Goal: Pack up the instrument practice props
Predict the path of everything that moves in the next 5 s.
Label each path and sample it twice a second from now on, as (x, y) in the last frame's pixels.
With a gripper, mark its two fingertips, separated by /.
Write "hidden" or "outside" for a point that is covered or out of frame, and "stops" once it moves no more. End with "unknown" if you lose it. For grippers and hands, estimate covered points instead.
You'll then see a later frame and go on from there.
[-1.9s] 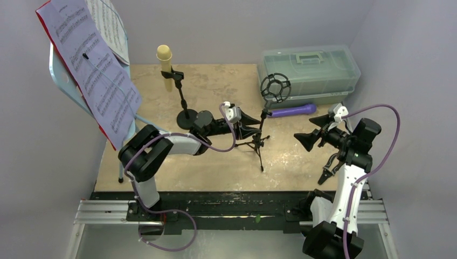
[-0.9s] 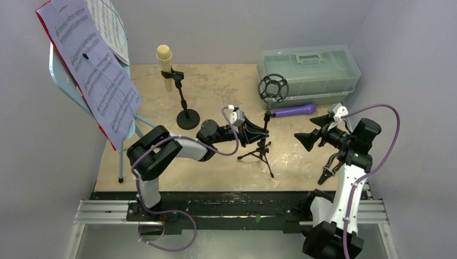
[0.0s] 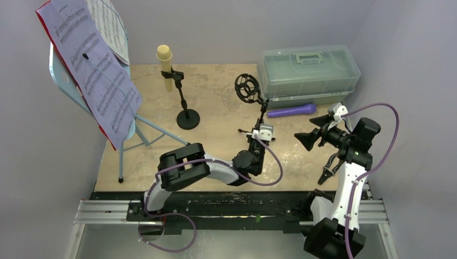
black tripod mic stand with shock mount: (260, 116) (259, 116) (258, 116) (258, 116) (258, 116) (258, 116) (269, 122) (266, 121) (270, 125) stops
robot's left gripper: (260, 118)/(262, 118) (247, 124)/(264, 129) (245, 125)/(265, 142) (250, 128)/(259, 147) (253, 116)/(259, 133) (262, 117)/(263, 124) (273, 124)/(273, 125) (272, 114)/(274, 115) (277, 119)/(278, 120) stops
robot's right gripper: (295, 133)/(310, 120) (295, 134)/(309, 120) (295, 134)/(309, 121) (295, 134)/(309, 121) (295, 135)/(309, 122) (295, 135)/(309, 122) (295, 135)/(309, 122) (287, 134)/(293, 125) (281, 132)/(285, 127) (277, 132)/(280, 129) (275, 133)/(277, 131)

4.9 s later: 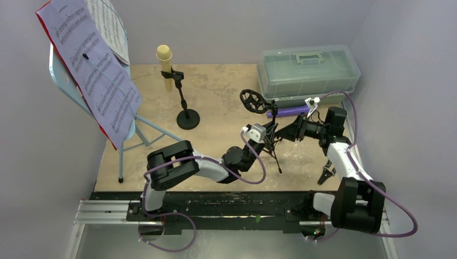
black tripod mic stand with shock mount: (269, 127) (268, 126) (267, 126) (266, 126) (263, 127) (260, 129) (257, 128) (258, 126) (259, 127) stops
robot's left gripper: (276, 121)/(277, 122) (275, 121)/(276, 121) (274, 120)/(275, 121) (273, 120)/(275, 121) (269, 119)/(270, 119) (270, 121)/(271, 121) (264, 122)/(266, 123) (265, 119)/(267, 120) (267, 120)/(269, 120) stops
robot's right gripper: (275, 132)/(278, 131) (275, 133)/(276, 132) (274, 134)/(276, 132) (274, 134)/(275, 133) (275, 133)/(276, 130) (278, 142)/(280, 129) (273, 144)/(280, 129) (270, 136)/(274, 135) stops

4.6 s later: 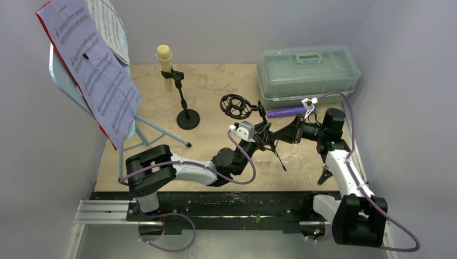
black tripod mic stand with shock mount: (260, 127) (263, 129) (265, 130) (264, 129) (262, 129) (265, 130) (268, 129) (268, 129) (268, 129) (277, 129) (303, 121)
robot's left gripper: (269, 121)/(270, 122) (270, 122)/(272, 122) (275, 123)/(276, 124) (273, 123)/(275, 124) (264, 123)/(272, 128) (250, 113)/(268, 127) (257, 123)/(268, 137) (259, 130)/(263, 139) (267, 130)/(269, 136) (276, 133)/(277, 135) (303, 124)/(304, 126)
robot's right gripper: (272, 134)/(273, 134) (275, 136)/(275, 134) (280, 139)/(280, 135) (279, 146)/(285, 125) (283, 141)/(292, 124) (282, 142)/(291, 125) (282, 142)/(291, 125) (282, 142)/(291, 125) (282, 143)/(291, 126) (288, 139)/(299, 124) (330, 117)/(355, 116)

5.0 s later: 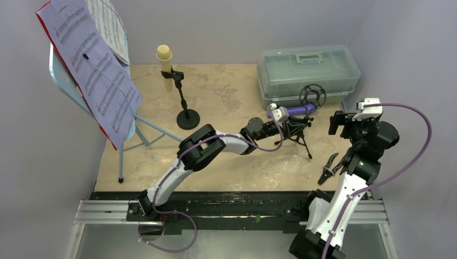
black tripod mic stand with shock mount: (305, 120) (317, 118) (323, 117) stops
cream microphone: (166, 67) (166, 67) (166, 67) (166, 67) (166, 67) (166, 67) (166, 67) (166, 67) (166, 67) (170, 64) (192, 63)
black round-base mic stand: (184, 102) (184, 102) (184, 102) (184, 102) (184, 102) (184, 102) (184, 102) (184, 102) (184, 102) (186, 101) (198, 102)
robot's left gripper: (305, 122)/(307, 124) (324, 118)/(325, 120) (307, 116)/(317, 130) (282, 122)/(294, 139) (248, 127)/(263, 139) (217, 113)/(237, 118) (193, 108)/(213, 106) (183, 106)/(201, 101) (178, 105)/(193, 98) (182, 98)/(185, 97) (193, 100)/(198, 99)
robot's right gripper: (332, 116)/(357, 116) (339, 113)/(365, 117) (331, 115)/(358, 115) (316, 125)/(339, 118) (295, 136)/(309, 123) (288, 139)/(301, 125) stops

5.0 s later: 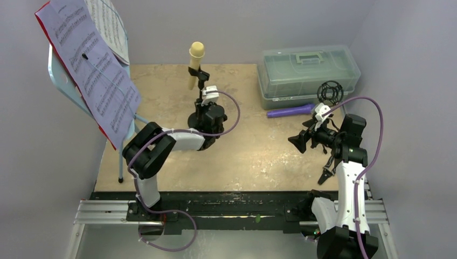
cream microphone: (195, 64) (235, 73) (258, 85) (270, 92) (277, 93) (276, 94) (276, 94) (276, 94) (276, 94) (279, 91) (276, 94)
black round-base mic stand: (200, 102) (233, 113) (255, 126) (264, 132) (267, 132) stops
robot's left gripper: (197, 101)/(201, 100) (233, 108)/(237, 109) (259, 124)/(263, 126) (264, 128)/(271, 131) (263, 133)/(275, 145) (260, 128)/(273, 141) (262, 112)/(279, 120) (263, 121)/(277, 132) (266, 119)/(273, 125) stops

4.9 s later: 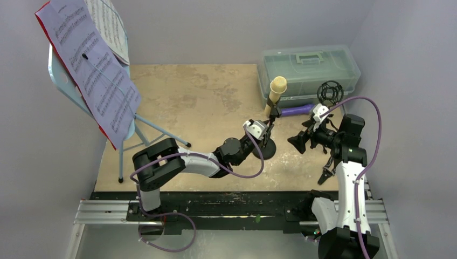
cream microphone: (276, 94) (276, 94) (283, 98) (286, 102) (289, 106) stops
black round-base mic stand: (268, 133) (268, 133) (269, 134) (270, 137) (271, 140) stops
robot's left gripper: (269, 120)/(273, 123) (271, 120)/(275, 123) (275, 123)/(277, 124) (273, 121)/(273, 122) (278, 132)/(278, 134) (268, 129)/(270, 141) (256, 133)/(262, 147) (252, 130)/(262, 149) (258, 117)/(272, 137) (266, 116)/(283, 138) (273, 115)/(286, 130)
robot's right gripper: (288, 139)/(302, 124) (288, 139)/(302, 124) (288, 139)/(302, 124) (288, 139)/(302, 124) (288, 139)/(301, 124) (288, 141)/(301, 125) (288, 142)/(300, 120) (290, 125)/(299, 98) (283, 117)/(290, 91) (285, 107)/(289, 92) (284, 106)/(289, 92)

